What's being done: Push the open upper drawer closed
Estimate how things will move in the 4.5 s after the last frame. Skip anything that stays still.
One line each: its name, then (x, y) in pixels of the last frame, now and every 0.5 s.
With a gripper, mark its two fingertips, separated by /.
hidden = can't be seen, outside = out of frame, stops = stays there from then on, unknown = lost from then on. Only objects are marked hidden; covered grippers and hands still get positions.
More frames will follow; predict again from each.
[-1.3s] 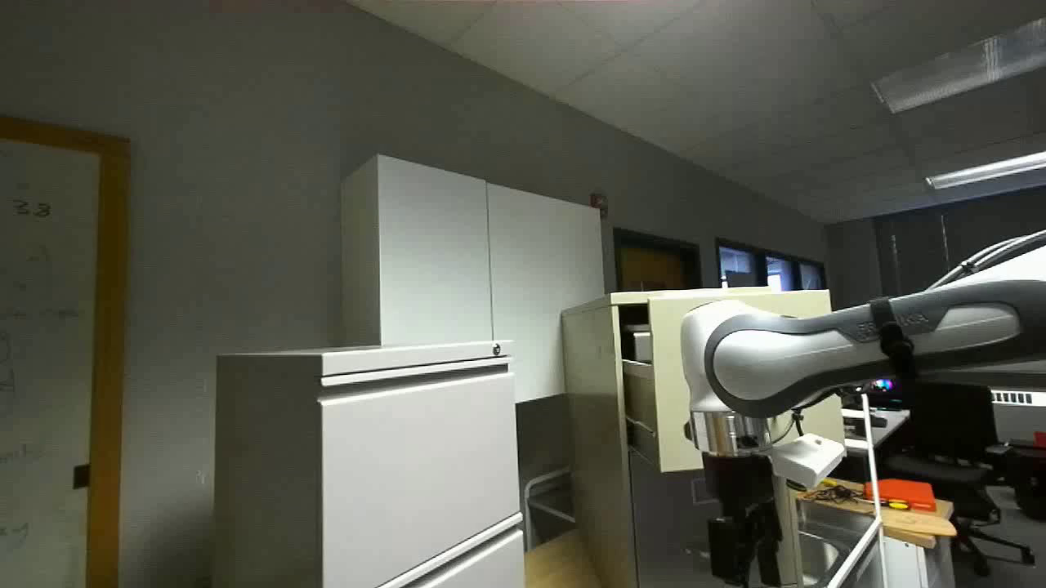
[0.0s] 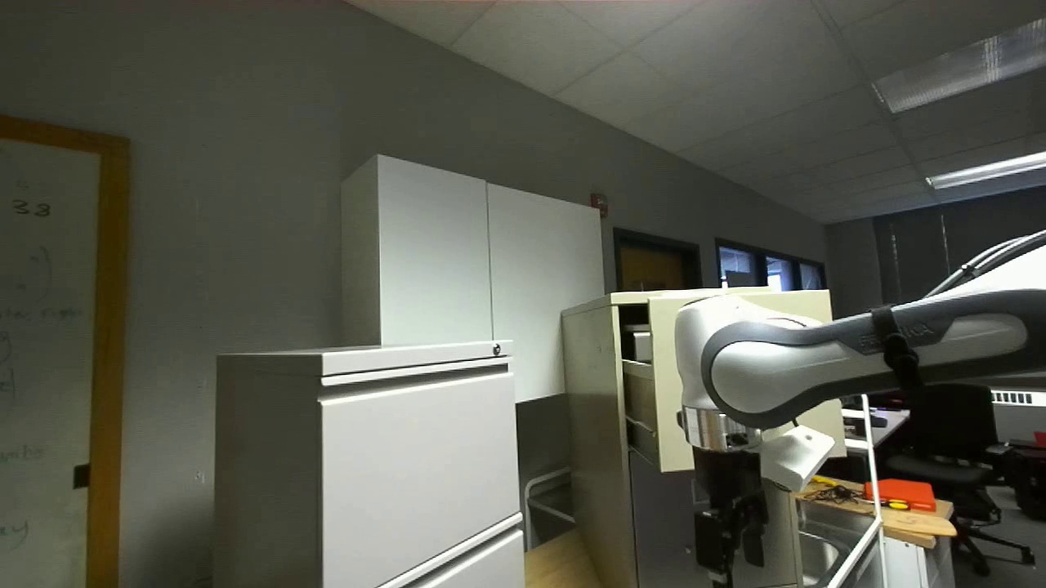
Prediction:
beige filing cabinet drawer: (735, 382) (735, 382) (735, 382) (735, 382) (735, 382) (734, 382) (726, 379) (716, 376) (709, 373) (706, 371)
gripper: (755, 565)/outside (716, 505)/(698, 529) (696, 444)/(695, 445) (702, 396)/(701, 396) (682, 384)/(682, 384) (671, 380)/(671, 380) (665, 379)/(664, 379) (654, 376)/(653, 376) (648, 375)/(648, 375) (644, 375)/(644, 375)

